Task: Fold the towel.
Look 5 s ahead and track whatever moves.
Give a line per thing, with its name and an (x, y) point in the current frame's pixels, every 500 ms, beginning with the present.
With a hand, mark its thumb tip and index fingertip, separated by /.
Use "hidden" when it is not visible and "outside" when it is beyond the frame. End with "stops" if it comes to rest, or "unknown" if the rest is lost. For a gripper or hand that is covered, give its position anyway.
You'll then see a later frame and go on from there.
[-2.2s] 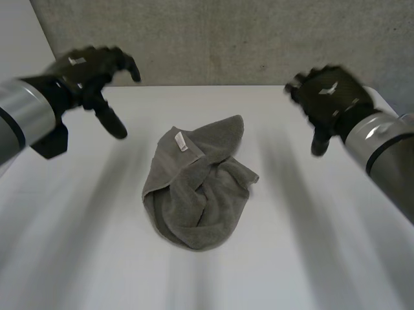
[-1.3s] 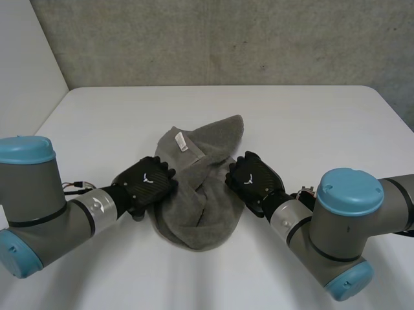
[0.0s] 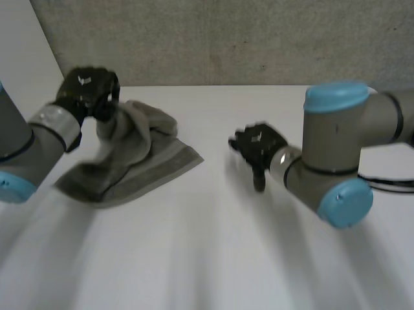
gray towel: (130, 159) (151, 179) (172, 199) (184, 211) (183, 212) (188, 209) (200, 201) (212, 192) (221, 190) (228, 191) (237, 193)
left robot hand: (108, 119)/(116, 100) (111, 131)/(116, 114) (113, 142)/(116, 128) (108, 157)/(109, 142) (96, 169)/(98, 150) (100, 176)/(103, 153) (112, 185)/(119, 155) (125, 195)/(136, 157) (131, 200)/(142, 172) (132, 202)/(141, 186) (133, 202)/(143, 186)
right robot hand: (259, 189)/(232, 143) (274, 182)/(250, 132) (288, 176)/(269, 121) (264, 213)/(237, 153) (201, 288)/(163, 238) (196, 294)/(168, 264) (235, 257)/(213, 234) (274, 220)/(257, 204) (306, 217)/(283, 185) (321, 216)/(294, 163) (318, 186)/(304, 128)

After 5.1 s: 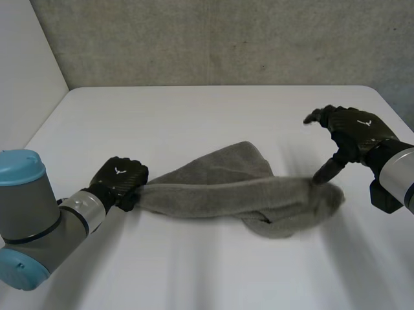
gray towel: (239, 193) (238, 187) (224, 149) (181, 28) (194, 89) (207, 150) (204, 153) (194, 162) (191, 174) (193, 161) (195, 134)
left robot hand: (133, 202)/(143, 186) (134, 191)/(142, 175) (134, 183)/(140, 165) outside outside (106, 187)/(115, 169) (71, 152)/(79, 138) (63, 134)/(71, 121) (73, 143)/(82, 130) (69, 127)/(77, 114) (60, 94)/(68, 81)
right robot hand: (317, 180)/(306, 121) (314, 170)/(302, 136) (312, 163)/(299, 147) outside outside (315, 190)/(302, 170) (320, 163)/(308, 151) (308, 152)/(292, 141) (306, 185)/(291, 168) (318, 176)/(304, 157) (332, 125)/(319, 110)

